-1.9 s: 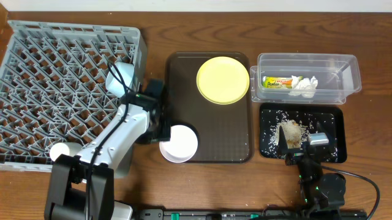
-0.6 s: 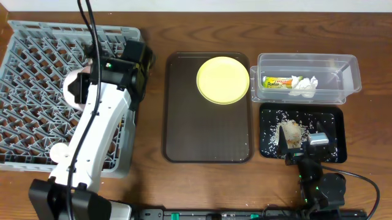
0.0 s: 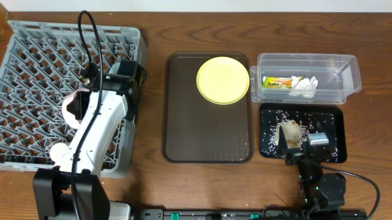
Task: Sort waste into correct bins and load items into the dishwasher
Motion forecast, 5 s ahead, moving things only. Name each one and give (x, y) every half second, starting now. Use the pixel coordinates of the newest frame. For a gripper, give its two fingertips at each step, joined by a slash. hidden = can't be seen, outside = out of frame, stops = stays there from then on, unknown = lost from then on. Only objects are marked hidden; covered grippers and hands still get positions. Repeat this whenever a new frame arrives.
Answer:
pale pink bowl: (78, 109) (81, 111) (94, 112) (105, 113) hidden (116, 116) stops
yellow plate: (223, 80) (223, 80) (223, 80) (223, 80) (223, 80) (223, 80) (223, 80) (224, 91) (180, 65) (104, 61) (81, 68)
robot's left gripper: (69, 109)/(70, 109) (76, 110)/(77, 110) (87, 111)/(89, 111) (104, 116)/(123, 117) (147, 85)/(166, 84) (158, 79)/(175, 80) (195, 77)/(207, 78) (202, 86)/(203, 86) (151, 55)/(152, 55) (78, 48)/(79, 49) (62, 51)/(62, 51)

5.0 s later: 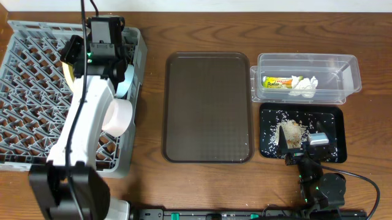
yellow plate: (81, 68) (78, 71) (79, 73) (81, 81) stops
robot's left gripper: (62, 51)/(62, 51) (58, 43)/(59, 44) (58, 44)/(67, 51) (82, 46)/(107, 58) (152, 75)/(183, 83) (144, 83)/(177, 89) (108, 77)/(148, 84) (105, 108)/(142, 112) (113, 117)/(147, 122) (119, 122)/(151, 127) (119, 123)/(151, 127)

